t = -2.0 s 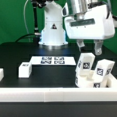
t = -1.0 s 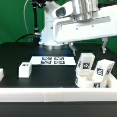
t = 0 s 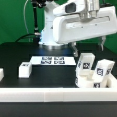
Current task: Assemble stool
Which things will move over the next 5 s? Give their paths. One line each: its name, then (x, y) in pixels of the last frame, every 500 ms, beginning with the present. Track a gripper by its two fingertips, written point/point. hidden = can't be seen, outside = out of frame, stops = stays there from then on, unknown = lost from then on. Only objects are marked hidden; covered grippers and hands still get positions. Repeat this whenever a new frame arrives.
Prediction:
white stool leg: (85, 66) (85, 66) (85, 66) (85, 66) (85, 66) (84, 66) (83, 66) (82, 67) (83, 67) stops
white stool leg: (103, 71) (103, 71) (103, 71) (103, 71) (103, 71) (102, 71) (102, 71) (100, 72) (100, 73) stops
round white stool seat: (91, 80) (91, 80) (91, 80) (91, 80) (91, 80) (90, 81) (90, 81) (89, 81) (92, 82) (93, 82) (93, 83)
gripper: (79, 55)/(97, 51) (80, 58)/(91, 53) (80, 60)/(84, 55) (81, 61)/(81, 57) (84, 62)/(78, 57) (83, 60)/(80, 57) (82, 60)/(81, 57) (78, 60)/(82, 58) (77, 59)/(86, 58) (79, 59)/(90, 59) (79, 59)/(89, 59)

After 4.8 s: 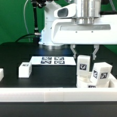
white stool leg: (84, 67) (83, 67) (82, 67) (82, 67) stops
white stool leg: (101, 74) (101, 74) (102, 74) (100, 75) (99, 75) stops
gripper: (79, 59)/(90, 59) (78, 59)/(88, 59) (82, 59)/(88, 60) (85, 58)/(87, 60) (86, 54)/(89, 57) (83, 54)/(93, 56) (84, 50)/(104, 51) (82, 52)/(104, 50) (82, 53)/(103, 49) (81, 59)/(93, 53) (80, 60)/(86, 53)

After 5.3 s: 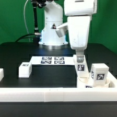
white stool leg: (81, 67) (81, 67) (81, 67) (81, 67) (81, 67) (80, 67) (81, 68) (83, 67) (84, 67) (85, 68) (86, 68)
gripper: (80, 61)/(80, 55) (83, 61)/(81, 55) (84, 56)/(84, 51) (81, 60)/(87, 54) (79, 63)/(85, 58) (81, 63)/(84, 60) (80, 63)/(85, 60) (80, 62)/(89, 61) (79, 62)/(90, 62) (80, 61)/(90, 63) (81, 61)/(90, 63)

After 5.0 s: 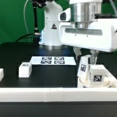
white stool leg: (86, 68) (88, 69) (89, 69) (89, 69) (89, 69) (89, 69) (89, 69) (89, 69) (89, 69) (89, 69) (87, 70)
gripper: (81, 61)/(90, 63) (85, 61)/(88, 64) (89, 61)/(88, 64) (92, 53)/(95, 57) (87, 54)/(102, 56) (83, 55)/(104, 55) (84, 56)/(106, 54) (84, 58)/(103, 54) (86, 61)/(99, 57) (86, 64)/(92, 59) (85, 64)/(88, 61)

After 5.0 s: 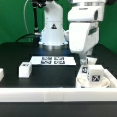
white stool leg: (87, 70) (86, 70) (86, 70) (87, 71) (84, 71) (82, 70) (82, 70) (83, 69) (86, 68) stops
white stool leg: (95, 77) (96, 77) (96, 77) (99, 77) (98, 77) (95, 76) (94, 76) (93, 76) (90, 76) (88, 75) (88, 75)
gripper: (85, 64)/(88, 61) (84, 64)/(87, 61) (81, 63)/(90, 62) (81, 63)/(92, 63) (80, 63)/(91, 63) (81, 62)/(90, 63) (82, 62)/(88, 63) (84, 61)/(85, 63) (91, 61)/(86, 63) (92, 60)/(87, 63) (88, 50)/(83, 52)

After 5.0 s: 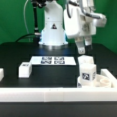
gripper: (88, 50)/(83, 52) (86, 47)/(83, 48) (64, 50)/(66, 50) (59, 51)/(63, 51) (54, 53)/(66, 53) (46, 58)/(67, 58) (34, 62)/(57, 63) (23, 64)/(45, 66) (9, 69)/(30, 71) (13, 68)/(33, 69) (14, 65)/(33, 66)

